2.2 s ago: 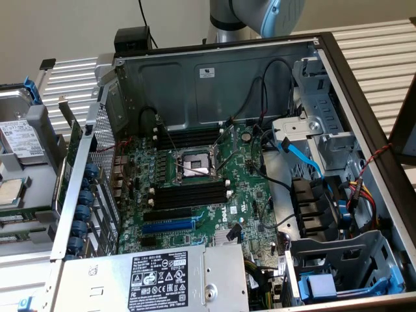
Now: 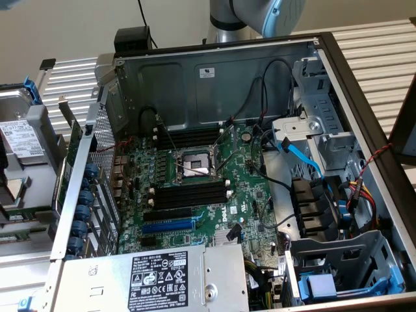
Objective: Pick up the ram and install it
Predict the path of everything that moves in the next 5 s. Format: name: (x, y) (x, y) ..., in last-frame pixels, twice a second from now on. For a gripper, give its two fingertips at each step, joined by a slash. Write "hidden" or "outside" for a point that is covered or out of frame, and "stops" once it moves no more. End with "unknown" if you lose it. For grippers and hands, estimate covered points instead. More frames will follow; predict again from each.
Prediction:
black two-finger gripper: (12, 202)/(7, 220) (14, 204)/(9, 222) (15, 206)/(10, 223) (16, 208)/(11, 226) (17, 210)/(12, 228) (20, 215)/(15, 233) (22, 219)/(17, 236) (23, 221)/(19, 238) stops

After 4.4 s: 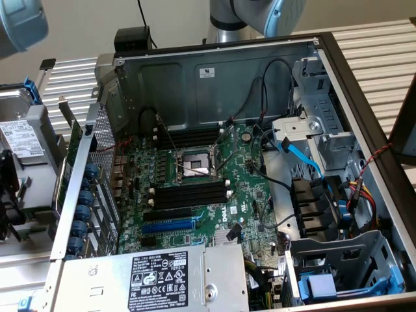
green RAM stick: (6, 237) (6, 237) (6, 237) (6, 237) (6, 237) (6, 237) (6, 237) (6, 237) (6, 235) (4, 232) (2, 229)
black two-finger gripper: (23, 222)/(19, 240) (23, 223)/(19, 240) (24, 223)/(20, 240) (25, 223)/(21, 240) (25, 223)/(21, 241) (25, 224)/(21, 241) (24, 227)/(22, 239) (23, 230)/(22, 237) (22, 230)/(21, 234) (19, 227)/(19, 231) (17, 224)/(16, 227)

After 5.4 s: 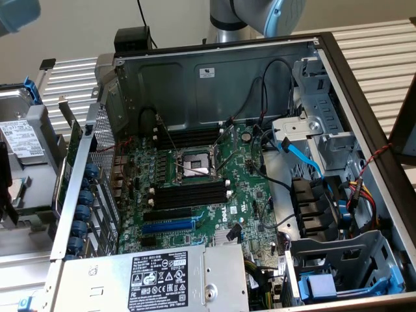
green RAM stick: (1, 226) (0, 216) (0, 204) (0, 193) (0, 182) (0, 173) (0, 164) (0, 154) (0, 143) (0, 131) (0, 120)
black two-finger gripper: (15, 221)/(14, 225) (8, 211)/(8, 214) (2, 199)/(2, 203) outside outside outside outside outside outside outside (7, 111)/(6, 116)

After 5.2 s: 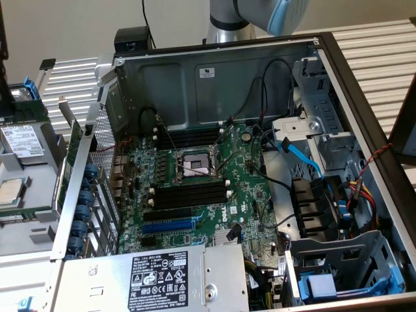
green RAM stick: (0, 115) (8, 111) (17, 107) (25, 103) (36, 99) (51, 94) (64, 90) (73, 88) (82, 86) (92, 84) (105, 84)
black two-finger gripper: (7, 111)/(6, 116) (17, 107)/(15, 112) (26, 104)/(25, 108) (35, 100)/(34, 104) (47, 96)/(46, 100) (62, 91)/(60, 96) (75, 87)/(74, 92) (84, 85)/(83, 89) (93, 83)/(93, 87) (103, 81)/(103, 85) (116, 81)/(115, 85)

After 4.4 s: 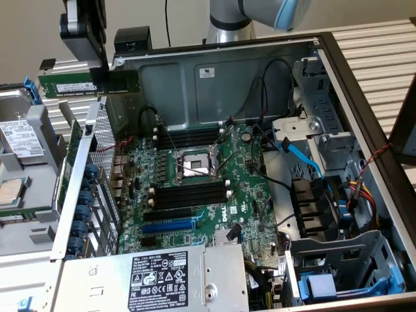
green RAM stick: (90, 84) (102, 84) (114, 84) (127, 83) (139, 87) (144, 92) (147, 96) (149, 101) (151, 106) (155, 112) (160, 117)
black two-finger gripper: (101, 81)/(100, 85) (113, 81)/(113, 85) (126, 80)/(126, 84) (138, 80)/(138, 84) (151, 84)/(151, 88) (157, 89)/(157, 93) (159, 93)/(159, 97) (160, 97)/(160, 101) (163, 103)/(163, 107) (167, 109)/(167, 112) (171, 114)/(171, 118)

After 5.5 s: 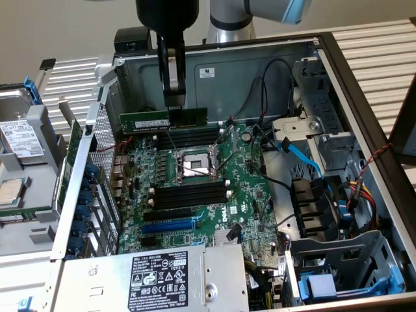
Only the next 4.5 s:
green RAM stick: (164, 121) (165, 122) (166, 122) (169, 122) (171, 122) (173, 126) (176, 130) (178, 134) (179, 140) (179, 144)
black two-finger gripper: (176, 118)/(176, 122) (176, 119)/(176, 123) (177, 119)/(177, 123) (179, 119)/(179, 123) (181, 119)/(181, 123) (183, 123)/(183, 127) (185, 127)/(185, 131) (187, 131)/(187, 135) (189, 137)/(189, 141) (189, 141)/(189, 145)

